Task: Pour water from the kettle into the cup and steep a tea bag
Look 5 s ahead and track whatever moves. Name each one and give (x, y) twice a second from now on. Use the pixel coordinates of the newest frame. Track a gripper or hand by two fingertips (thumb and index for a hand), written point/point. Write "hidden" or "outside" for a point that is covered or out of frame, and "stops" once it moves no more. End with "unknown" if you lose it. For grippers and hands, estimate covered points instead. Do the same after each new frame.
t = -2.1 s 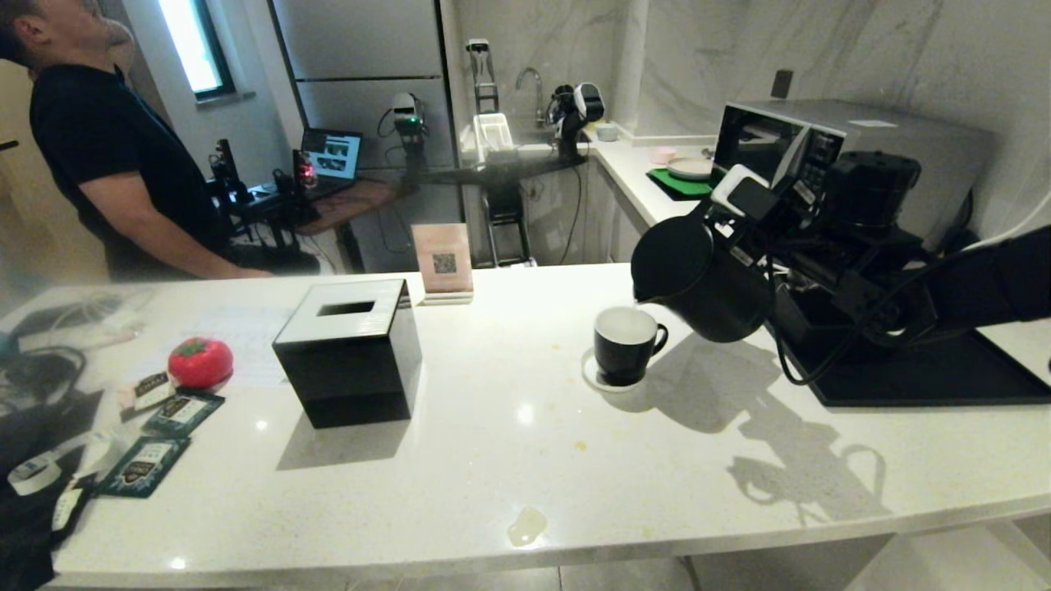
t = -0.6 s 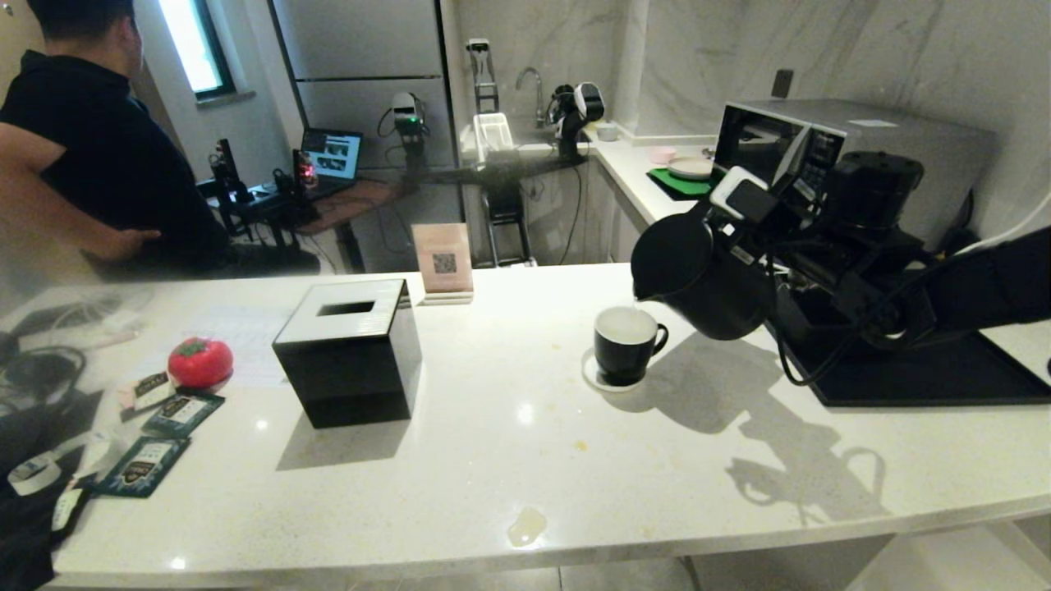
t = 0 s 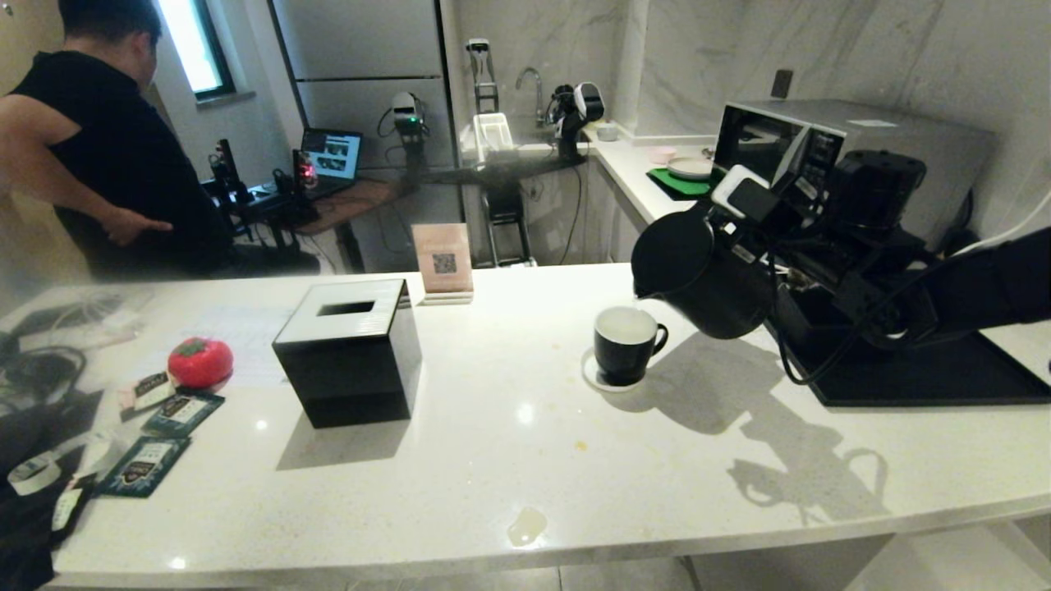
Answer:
black electric kettle: (708, 271) (708, 271) (708, 275) (708, 276) (708, 276) (709, 276) (709, 276) (709, 276) (708, 279) (717, 273) (736, 253)
hand on the right: (145, 220)/(172, 227) (154, 220)/(183, 234) (161, 221)/(189, 239) (155, 229)/(180, 246) (149, 234)/(174, 248) (156, 240)/(179, 253) (255, 172)/(271, 182) (302, 155)/(316, 161) stops
robot's right gripper: (727, 194)/(740, 179) (728, 194)/(741, 180) (728, 197)/(741, 183) (728, 199)/(741, 185) (729, 198)/(741, 184) (728, 199)/(741, 185) (728, 199)/(740, 185) (728, 199)/(740, 185) (730, 202)/(744, 188) (745, 194)/(759, 180) (771, 172)/(788, 160)

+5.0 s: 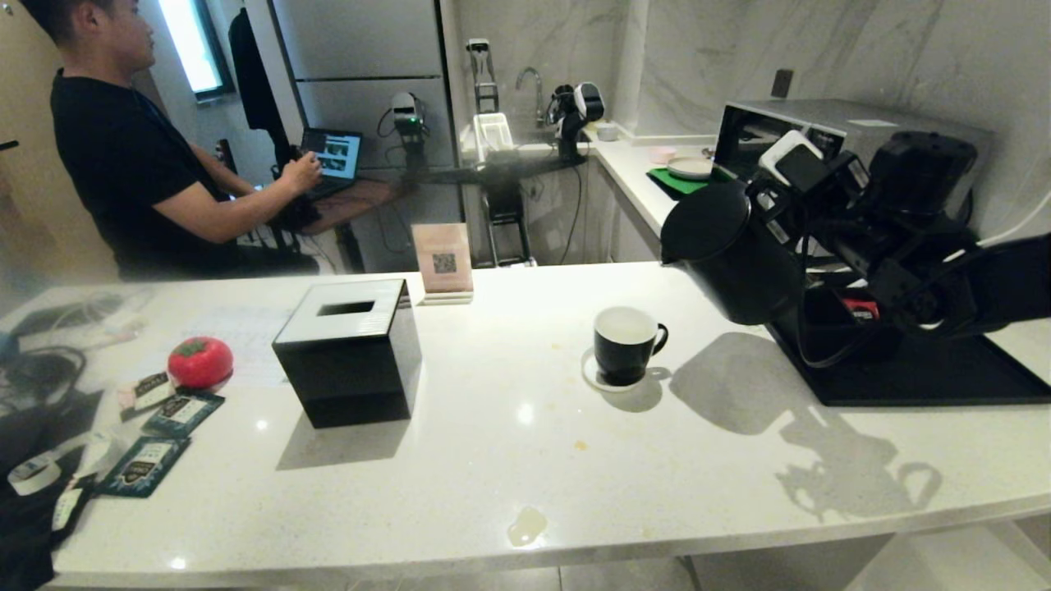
black electric kettle: (736, 253) (744, 232) (768, 220) (822, 217) (881, 234) (957, 249) (995, 259) (1010, 273) (1008, 276) (1007, 283) (1008, 295)
hand on the right: (309, 154)/(319, 159) (304, 100)/(316, 110) (324, 88)/(337, 98) (355, 95)/(367, 106) (379, 108)/(391, 117) (380, 107)/(391, 118) (388, 110)/(397, 120) (397, 118)/(405, 127) (399, 120)/(407, 129) (391, 114)/(400, 125) (381, 110)/(392, 121)
robot's right gripper: (771, 172)/(788, 160) (794, 153)/(813, 143) (825, 151)/(847, 143) (892, 148)/(917, 143) (965, 173)/(993, 171) outside outside outside outside outside outside

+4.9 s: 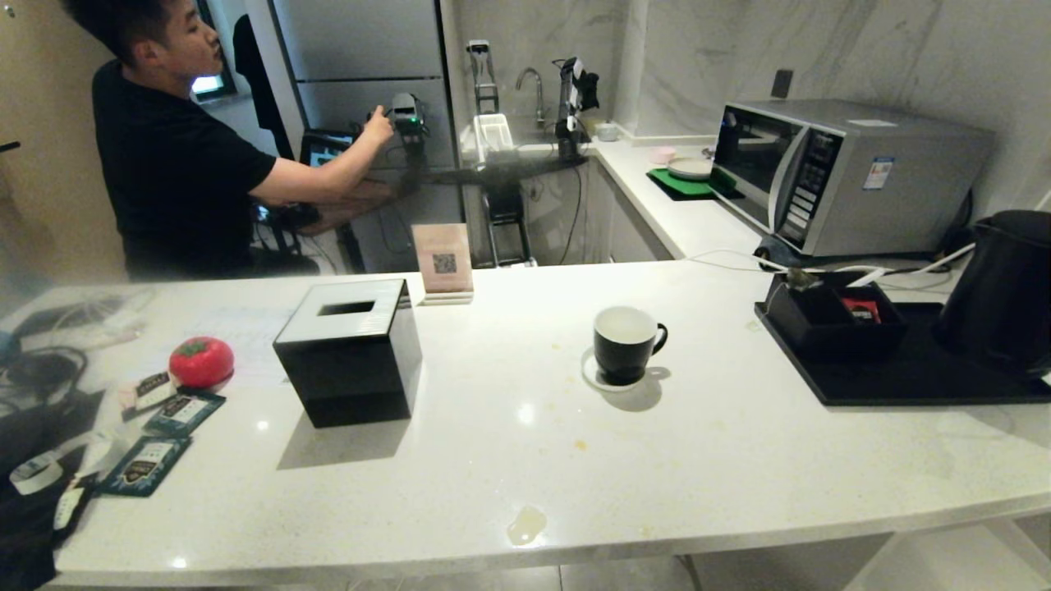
black electric kettle: (1008, 294) (1003, 302) (998, 307) (994, 310) (990, 307) (987, 305) (982, 302) stops
hand on the right: (379, 108)/(391, 120) (389, 118)/(398, 129) (391, 118)/(399, 130) (391, 118)/(399, 130) (388, 115)/(398, 128) (374, 108)/(385, 120) (358, 110)/(368, 124) (351, 123)/(360, 134) (363, 136)/(371, 147) (375, 141)/(385, 153) (382, 143)/(392, 154)
robot's right gripper: outside outside outside outside outside outside outside outside (1038, 288)/outside (1028, 302)/outside (1026, 321)/outside

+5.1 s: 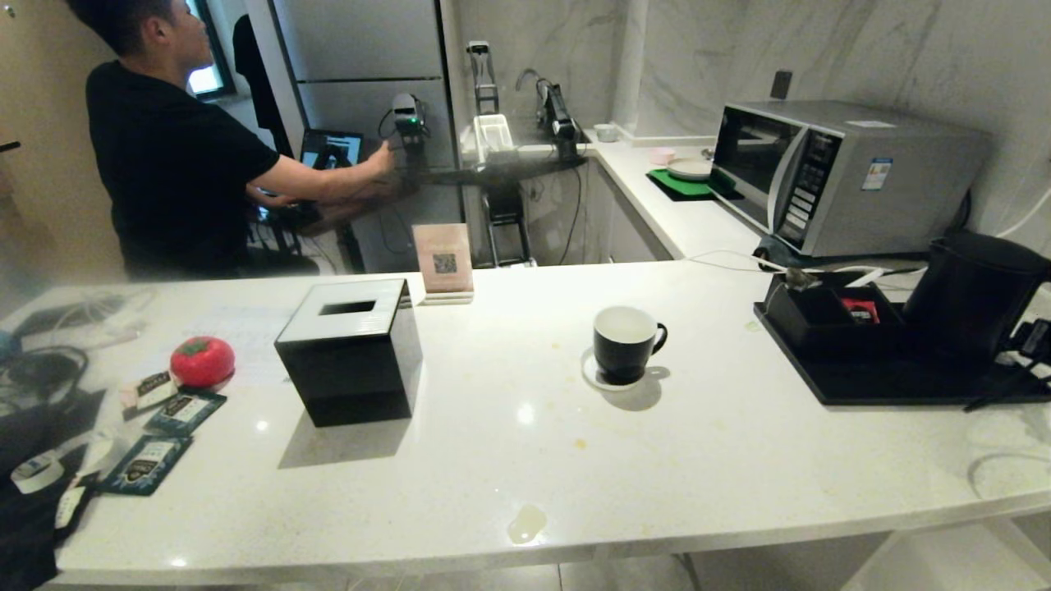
hand on the right: (384, 143)/(394, 154) (382, 140)/(392, 151) (368, 127)/(379, 139) (346, 111)/(356, 123) (335, 108)/(345, 121) (334, 111)/(343, 124) (344, 116)/(352, 133) (371, 127)/(378, 141) (377, 132)/(384, 143) (383, 137)/(390, 145) (388, 142)/(396, 146)
hand on the left: (282, 204)/(297, 200) (282, 204)/(297, 200) (282, 204)/(297, 200) outside outside (303, 119)/(317, 117) (306, 122)/(320, 118) (278, 141)/(288, 131) (283, 142)/(293, 133) (288, 143)/(299, 134) (293, 144)/(304, 135)
robot's right gripper: (1026, 327)/outside (1030, 348)/outside outside outside outside outside outside outside outside outside outside

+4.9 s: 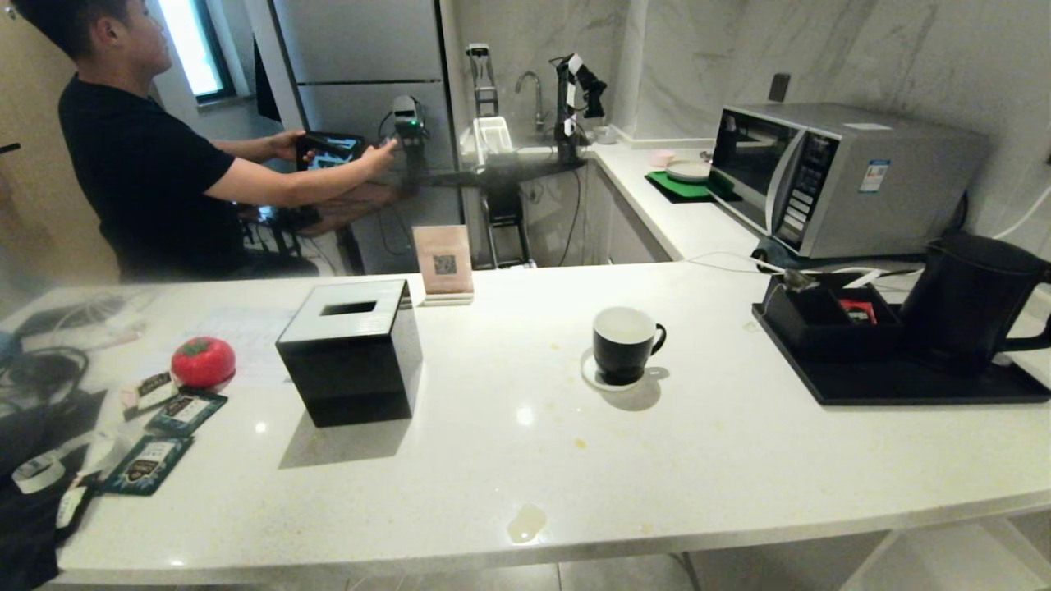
hand on the right: (388, 141)/(396, 146) (391, 144)/(400, 148) (394, 148)/(404, 149) (389, 139)/(398, 143) (375, 128)/(382, 140) (357, 136)/(366, 147) (363, 146)/(374, 151) (369, 155)/(382, 154) stops
hand on the left: (292, 144)/(304, 135) (296, 144)/(307, 135) (299, 144)/(310, 135) (293, 144)/(304, 135) (277, 144)/(289, 135) (266, 144)/(276, 135) (280, 144)/(291, 135) (295, 144)/(306, 135) stops
robot's right gripper: outside outside outside outside outside outside (1042, 385)/(1045, 385) (972, 335)/(974, 335) (951, 260)/(954, 261) (932, 236)/(935, 236) (900, 235)/(902, 235)

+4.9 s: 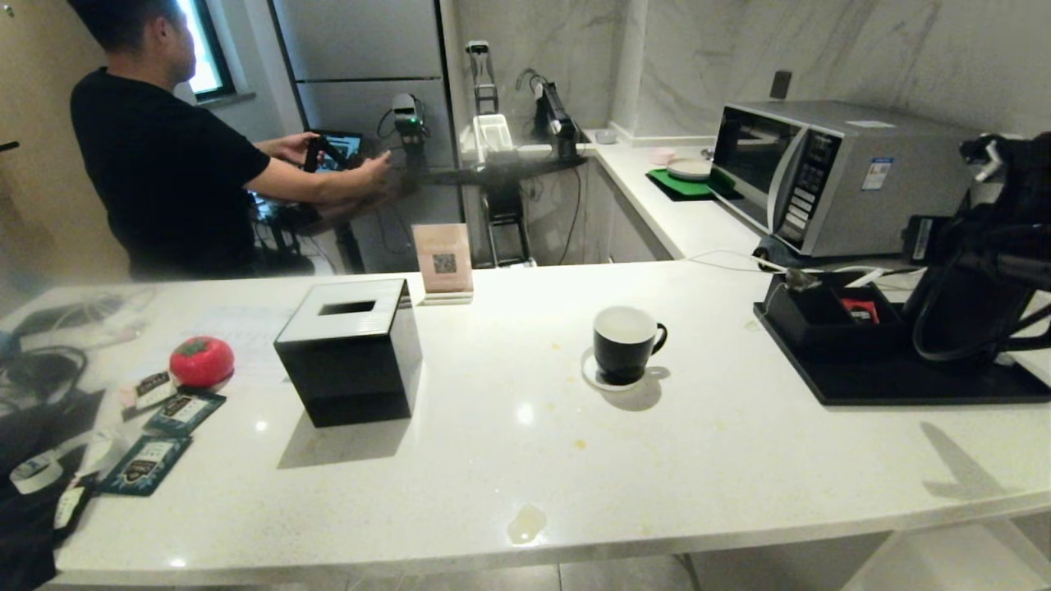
hand on the right: (376, 158)/(389, 154) (359, 142)/(369, 148) (342, 126)/(348, 141) (345, 139)/(357, 148) (348, 151)/(365, 156) (352, 163)/(373, 163) (356, 166)/(378, 167) (356, 166)/(378, 167) (356, 153)/(373, 159) (355, 139)/(367, 150) (356, 133)/(366, 146)
hand on the left: (305, 146)/(317, 136) (273, 149)/(284, 139) (241, 153)/(251, 141) (253, 150)/(262, 138) (264, 148)/(274, 136) (275, 146)/(284, 133) (281, 146)/(291, 135) (281, 146)/(291, 135) (276, 147)/(286, 135) stops
robot's right gripper: (904, 235)/(906, 235) (868, 241)/(870, 241) (836, 263)/(838, 262) (809, 270)/(843, 268) (793, 262)/(847, 259) (785, 261)/(845, 257) (785, 269)/(848, 267) (781, 272)/(844, 269) (780, 275)/(842, 272) (799, 274)/(823, 273) (812, 270)/(814, 270)

